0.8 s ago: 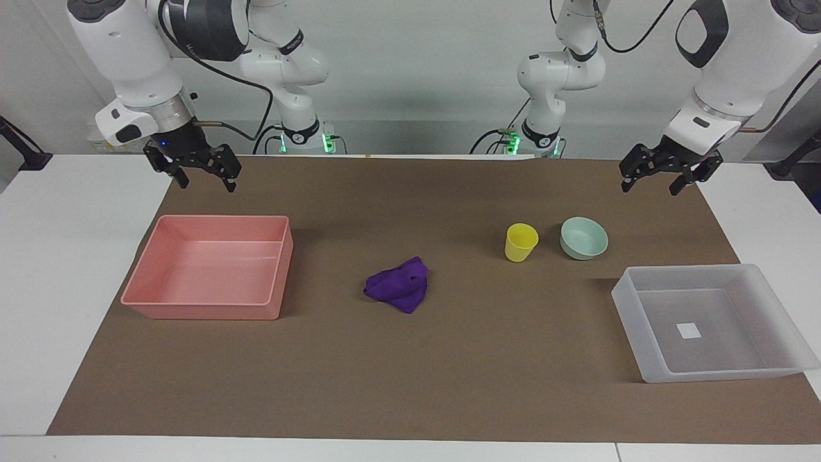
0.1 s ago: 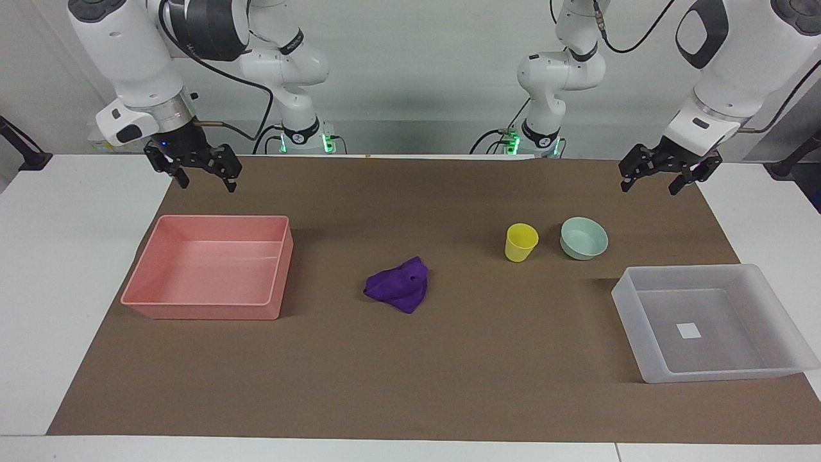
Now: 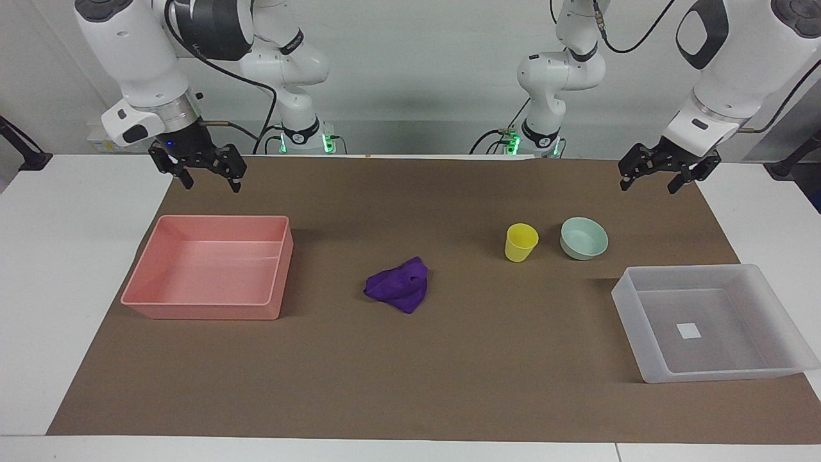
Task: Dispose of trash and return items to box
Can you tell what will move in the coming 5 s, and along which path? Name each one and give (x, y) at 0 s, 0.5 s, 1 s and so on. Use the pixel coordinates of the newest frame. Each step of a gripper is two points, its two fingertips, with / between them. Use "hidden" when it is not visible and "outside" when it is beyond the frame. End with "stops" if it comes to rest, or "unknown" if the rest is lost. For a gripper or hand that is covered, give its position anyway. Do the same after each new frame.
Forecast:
purple cloth: (398, 285) (398, 285) (398, 285) (398, 285) (398, 285) (398, 285) (398, 287) (387, 281) (345, 253) (254, 208) (184, 205)
pale green bowl: (584, 237) (584, 237) (584, 237) (584, 237) (583, 237) (587, 231) (642, 235) (694, 284) (702, 326) (695, 334) (695, 336)
robot's left gripper: (627, 187)/(671, 190) (633, 185)/(675, 186) (624, 196)/(660, 195) (592, 227)/(624, 226) (582, 237)/(599, 236) (601, 235)/(603, 234) (658, 229)/(659, 229) (730, 295)/(731, 295) (713, 323)/(714, 322) (706, 325)/(717, 319) (710, 299)/(739, 286)
robot's right gripper: (191, 185)/(235, 189) (212, 189)/(256, 190) (228, 202)/(272, 202) (305, 241)/(346, 240) (372, 273)/(410, 269) (390, 285)/(426, 280) (394, 290)/(416, 287) (395, 277)/(397, 277) (341, 240)/(344, 240) (247, 181)/(250, 181) (159, 183)/(162, 183)

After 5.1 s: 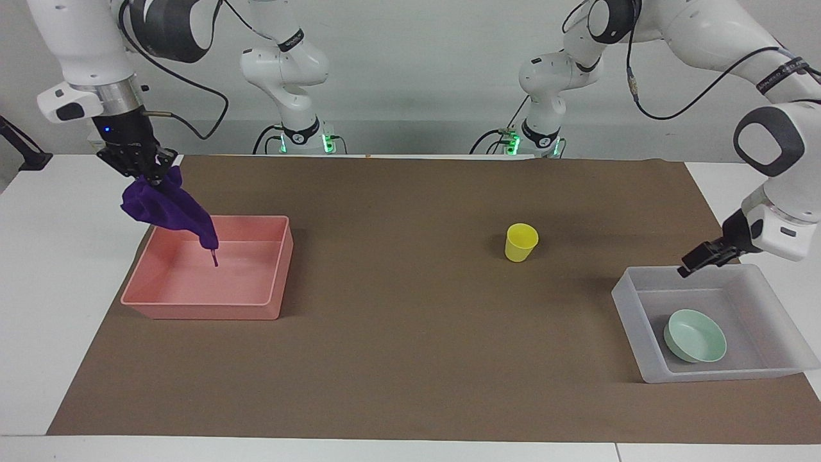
purple cloth: (168, 208) (190, 253) (217, 268) (223, 276) stops
yellow cup: (521, 241) (521, 241) (521, 241) (523, 240) (578, 232) (677, 244) (718, 305) (695, 322) stops
robot's left gripper: (686, 274)/(717, 264) (576, 236)/(613, 234) (526, 239)/(558, 239) (529, 244)/(537, 244) (573, 234)/(574, 234) (689, 239)/(690, 239) (726, 301)/(727, 300) (703, 318)/(705, 317) (711, 323)/(731, 310) (679, 235)/(716, 226) (634, 211)/(675, 206)
robot's right gripper: (154, 192)/(157, 192) (174, 242)/(177, 242) (206, 264)/(210, 265) (208, 264)/(239, 267) (196, 227)/(237, 230) (186, 183)/(229, 186) (170, 160)/(217, 159) (170, 171)/(217, 170) (175, 168)/(223, 166) stops

